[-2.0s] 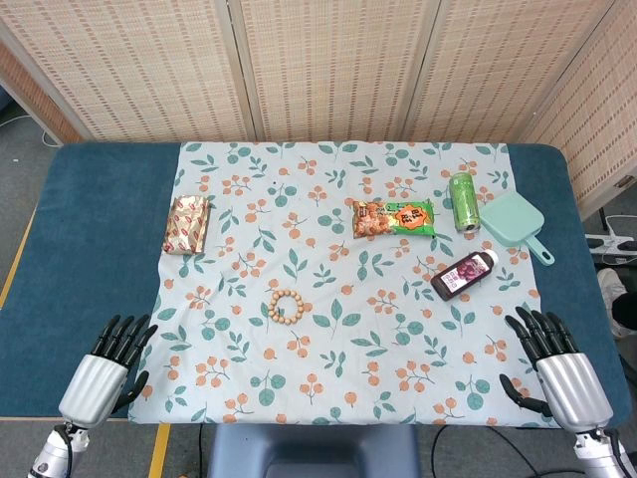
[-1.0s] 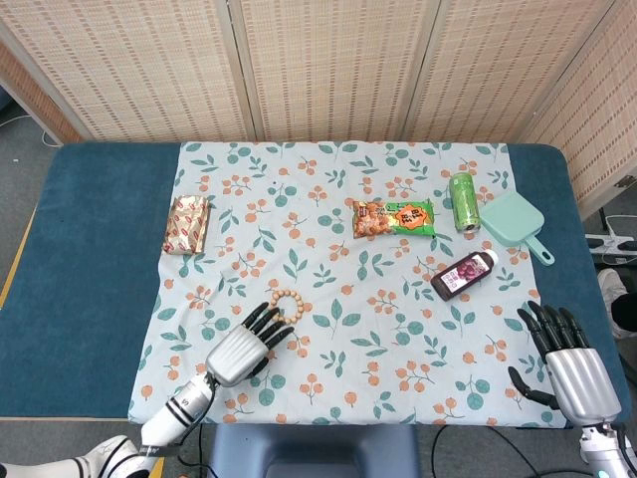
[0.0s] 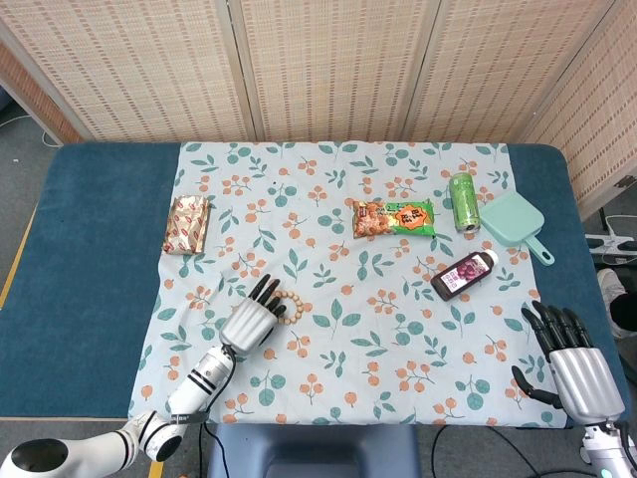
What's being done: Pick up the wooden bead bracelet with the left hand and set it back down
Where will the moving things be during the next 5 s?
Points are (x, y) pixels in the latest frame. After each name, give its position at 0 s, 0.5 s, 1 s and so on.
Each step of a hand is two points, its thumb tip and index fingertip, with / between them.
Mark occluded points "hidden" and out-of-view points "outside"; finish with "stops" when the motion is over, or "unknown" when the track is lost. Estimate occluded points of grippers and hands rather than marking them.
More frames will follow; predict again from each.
wooden bead bracelet: (286, 307) (283, 307) (281, 308) (276, 304) (248, 273) (199, 237) (230, 265) (235, 239) (228, 242) (228, 244) (239, 246)
left robot hand: (274, 328)/(285, 308) (277, 325)/(288, 313) (278, 323)/(287, 313) (275, 315)/(284, 302) (252, 276)/(261, 258) (204, 239)/(199, 214) (224, 263)/(225, 253) (232, 252)/(234, 231) (230, 248)/(235, 237) (233, 248)/(239, 240) (239, 249)/(250, 236)

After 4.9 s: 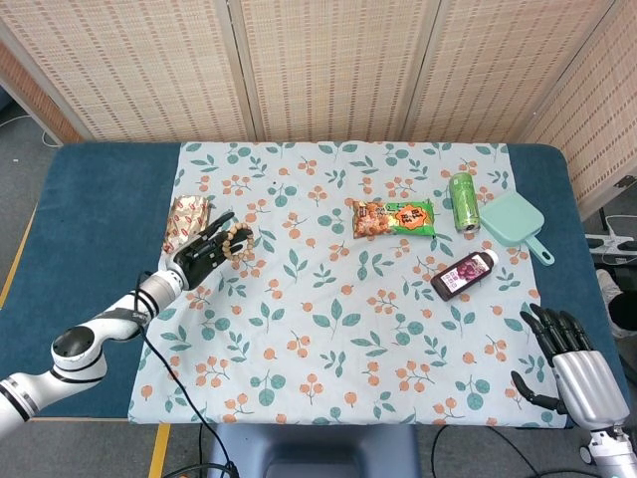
wooden bead bracelet: (238, 242) (243, 260) (247, 267) (256, 281) (259, 285) (264, 290) (268, 293) (264, 292) (265, 293) (262, 297) (272, 304)
left robot hand: (239, 246)/(250, 232) (242, 263)/(253, 253) (245, 267)/(255, 264) (252, 277)/(262, 282) (254, 281)/(266, 288) (256, 286)/(270, 294) (259, 292)/(274, 298) (260, 296)/(273, 291) (261, 298)/(274, 292) (262, 296)/(278, 294) (269, 302)/(286, 302)

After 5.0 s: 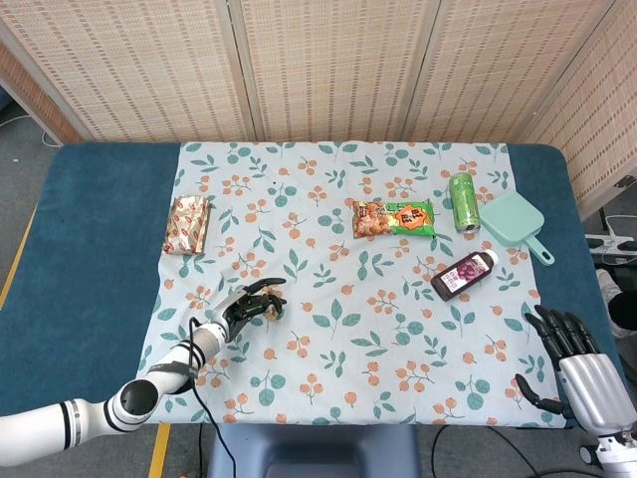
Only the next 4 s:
wooden bead bracelet: (272, 304) (282, 302) (273, 298) (268, 305) (262, 308) (265, 303) (267, 305) (284, 316) (287, 318)
left robot hand: (269, 302)/(286, 302) (272, 303)/(294, 308) (270, 301)/(283, 297) (267, 307)/(281, 301) (267, 309)/(286, 305) (270, 313)/(285, 322) (264, 315)/(283, 323) (286, 349)/(290, 326) (289, 343)/(299, 294)

